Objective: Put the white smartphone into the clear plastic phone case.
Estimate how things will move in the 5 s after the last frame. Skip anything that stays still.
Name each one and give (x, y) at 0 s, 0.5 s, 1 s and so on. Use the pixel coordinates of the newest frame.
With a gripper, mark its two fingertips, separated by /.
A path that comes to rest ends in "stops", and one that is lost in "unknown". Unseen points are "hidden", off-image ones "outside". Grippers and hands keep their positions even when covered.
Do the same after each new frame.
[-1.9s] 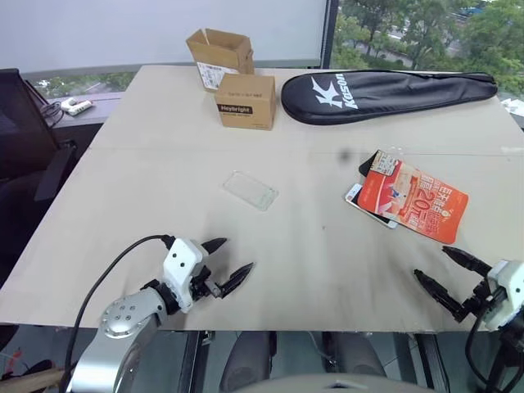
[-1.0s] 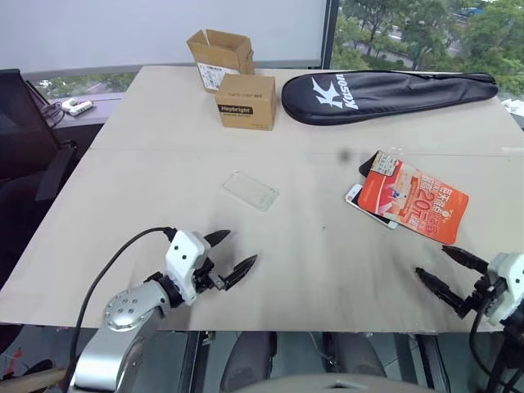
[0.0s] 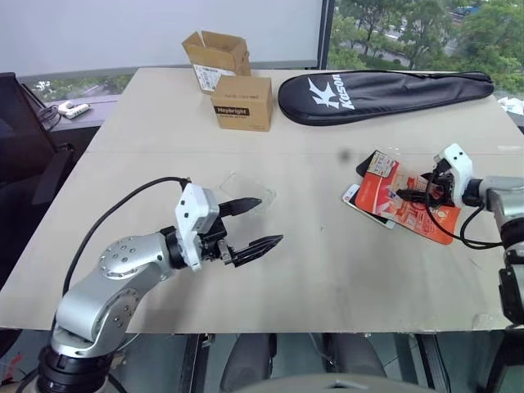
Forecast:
white smartphone: (371, 206) (367, 204) (365, 203) (372, 206) (370, 206) (370, 205) (374, 206) (375, 206) (374, 205) (373, 204) (349, 214)
clear plastic phone case: (247, 192) (243, 192) (240, 193) (246, 192) (245, 192) (244, 192) (267, 209) (295, 223) (307, 231) (317, 238) (317, 238)
red printed pouch: (409, 198) (414, 190) (459, 165) (480, 166) (478, 167) (477, 168) stops
left gripper: (263, 201)/(284, 236) (265, 203)/(286, 239) (270, 201)/(291, 237) (242, 201)/(264, 230) (243, 189)/(254, 219) (244, 194)/(246, 208) (269, 219)/(271, 225) (287, 224)/(292, 236) (280, 215)/(292, 240) (273, 205)/(290, 240) (271, 199)/(285, 228)
right gripper: (396, 192)/(420, 176) (416, 175)/(421, 172) (475, 130)/(478, 126) (404, 174)/(419, 153) (352, 231)/(370, 198) (337, 243)/(356, 210) (344, 239)/(368, 207) (358, 231)/(380, 202) (367, 226)/(386, 200) (377, 219)/(391, 199) (358, 232)/(366, 206)

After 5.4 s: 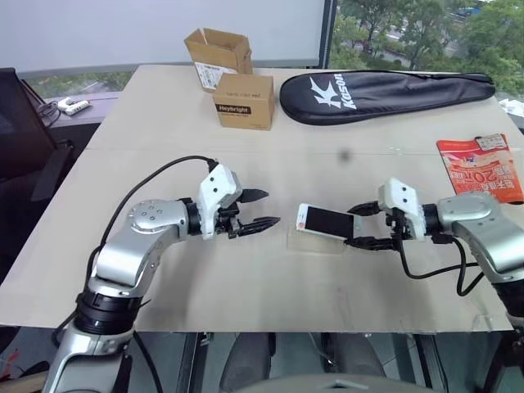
white smartphone: (329, 223) (329, 234) (329, 237) (329, 238) (329, 238) (329, 238) (330, 238) (335, 238) stops
clear plastic phone case: (317, 238) (317, 238) (317, 238) (317, 238) (317, 238) (317, 238) (322, 238) (332, 239) stops
red printed pouch: (481, 170) (481, 169) (481, 169) (481, 171) (481, 172) (481, 171) (485, 173) (490, 175) (488, 173) (488, 174) (480, 183)
left gripper: (269, 194)/(281, 219) (296, 217)/(299, 223) (312, 230)/(312, 233) (317, 233)/(317, 236) (317, 233)/(317, 237) (301, 234)/(301, 238) (287, 234)/(287, 237) (301, 234)/(301, 237) (321, 227)/(320, 231) (334, 240)/(334, 243) (331, 242)/(331, 246)
right gripper: (344, 242)/(347, 211) (344, 250)/(344, 220) (345, 253)/(343, 223) (345, 253)/(343, 224) (353, 251)/(352, 218) (365, 244)/(365, 221) (367, 239)/(368, 236) (366, 240)/(367, 237) (368, 227)/(368, 223) (356, 219)/(358, 215) (360, 237)/(361, 234)

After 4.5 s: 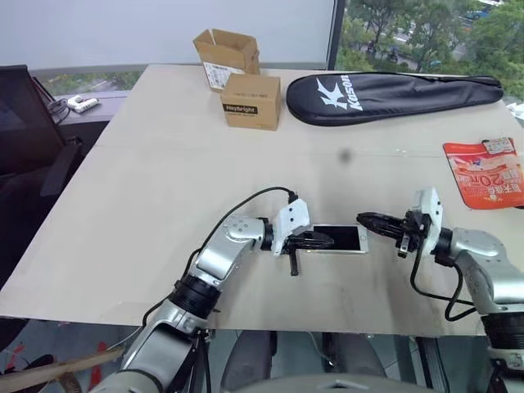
white smartphone: (336, 238) (335, 242) (335, 246) (338, 249) (335, 256) (329, 255) (331, 253) (335, 252) (337, 249) stops
clear plastic phone case: (333, 239) (334, 242) (335, 246) (338, 249) (336, 252) (328, 250) (330, 248) stops
red printed pouch: (488, 174) (480, 183) (481, 188) (484, 192) (482, 192) (471, 186) (476, 183) (485, 181) stops
right gripper: (356, 219)/(358, 215) (360, 237)/(361, 234) (360, 249)/(361, 245) (362, 252)/(363, 249) (358, 261)/(359, 257) (351, 258)/(352, 254) (353, 264)/(354, 261) (357, 274)/(358, 271) (352, 278)/(352, 274) (352, 271)/(352, 268) (352, 258)/(353, 255)

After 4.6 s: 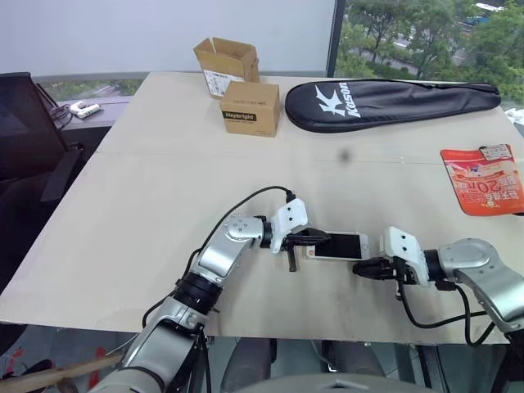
red printed pouch: (484, 181) (480, 180) (477, 180) (483, 176) (491, 177) (489, 176) (487, 175) (486, 174) (483, 173) (480, 176) (471, 184)
left gripper: (331, 236)/(331, 239) (329, 235)/(329, 239) (327, 235)/(327, 238) (311, 217)/(311, 220) (306, 230)/(306, 233) (309, 234)/(309, 237) (309, 232)/(309, 235) (309, 220)/(309, 223) (325, 229)/(325, 232) (335, 238)/(335, 241) (330, 240)/(330, 243)
right gripper: (352, 270)/(353, 267) (352, 256)/(353, 252) (351, 241)/(352, 238) (367, 228)/(368, 224) (380, 240)/(382, 237) (374, 246)/(375, 243) (373, 246)/(373, 243) (380, 225)/(381, 222) (369, 232)/(371, 229) (360, 242)/(362, 239) (357, 246)/(359, 243)

